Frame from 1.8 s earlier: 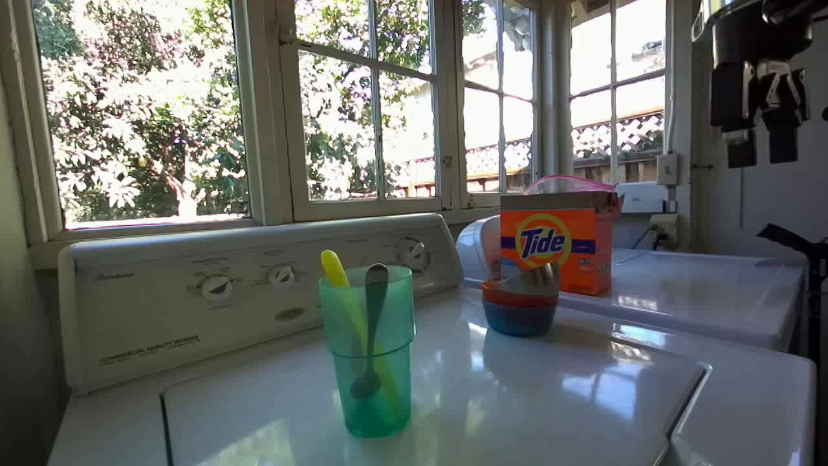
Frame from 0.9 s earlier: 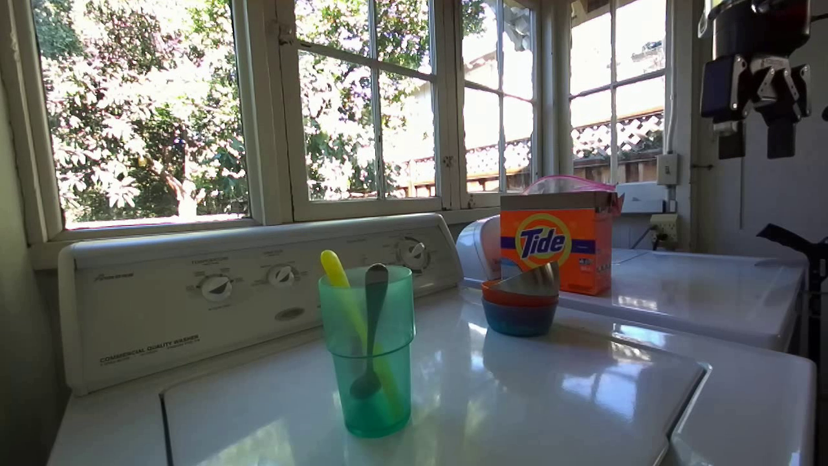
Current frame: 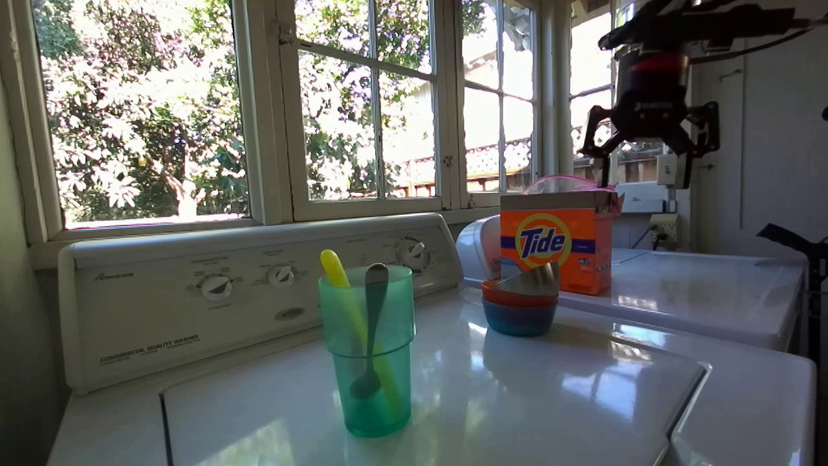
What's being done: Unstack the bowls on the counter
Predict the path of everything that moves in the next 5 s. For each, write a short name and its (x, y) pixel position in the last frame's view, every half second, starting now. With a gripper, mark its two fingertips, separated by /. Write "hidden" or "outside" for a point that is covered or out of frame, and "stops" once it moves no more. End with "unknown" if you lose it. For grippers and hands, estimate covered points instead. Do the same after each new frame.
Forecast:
metal bowl: (527, 285) (527, 285) (527, 285) (527, 285) (527, 285) (519, 281) (517, 250) (518, 207) (519, 163) (498, 156) (450, 160)
gripper: (680, 190)/(608, 190) (635, 235)/(570, 233) (621, 252)/(558, 251) (602, 257)/(545, 256) (578, 267)/(542, 266) (557, 269)/(555, 269) (564, 263)/(562, 263) (564, 190)/(563, 190) (560, 155)/(558, 155) (539, 147)/(538, 147) (491, 152)/(489, 152)

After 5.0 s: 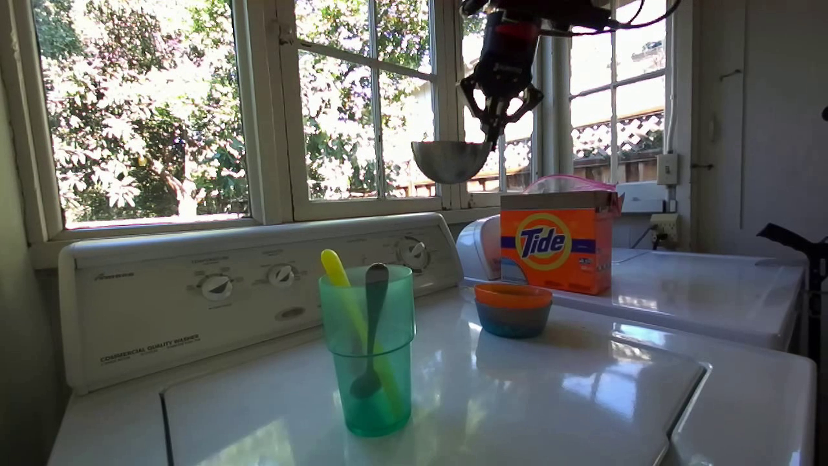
metal bowl: (450, 160) (440, 185) (431, 212) (426, 247) (420, 270) (417, 287) (413, 297) (407, 305) (403, 310) (408, 310) (411, 309)
gripper: (491, 152)/(489, 152) (473, 188)/(471, 188) (471, 201)/(469, 201) (464, 235)/(462, 235) (459, 252)/(457, 252) (464, 270)/(462, 271) (459, 280)/(458, 280) (446, 282)/(444, 282) (442, 286)/(441, 286) (450, 281)/(429, 287) (459, 230)/(414, 239)

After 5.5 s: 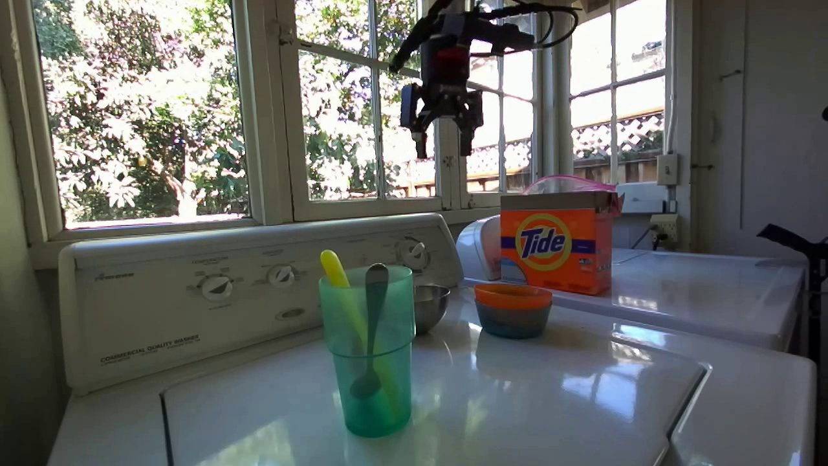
gripper: (466, 157)/(426, 160) (476, 148)/(440, 155) (501, 167)/(470, 174) (569, 198)/(549, 209) (590, 229)/(581, 239) (579, 228)/(576, 241) (531, 243)/(540, 260) (520, 268)/(532, 289) (517, 291)/(527, 311) (522, 298)/(527, 312) (521, 302)/(524, 310)

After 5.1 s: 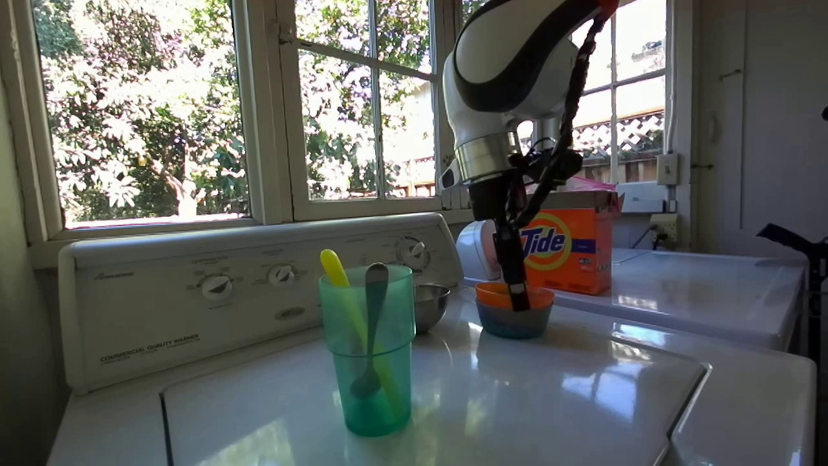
orange plastic bowl: (515, 306) (517, 308) (520, 284) (513, 246) (503, 232) (497, 229) (488, 230) (467, 251) (454, 272) (452, 283) (454, 294)
gripper: (522, 303)/(524, 310) (521, 304)/(521, 305) (522, 279)/(522, 279) (517, 239)/(517, 240) (504, 229)/(504, 229) (500, 227)/(500, 228) (491, 225)/(491, 225) (473, 247)/(473, 248) (455, 268)/(455, 269) (455, 278)/(455, 279) (459, 284)/(460, 285)

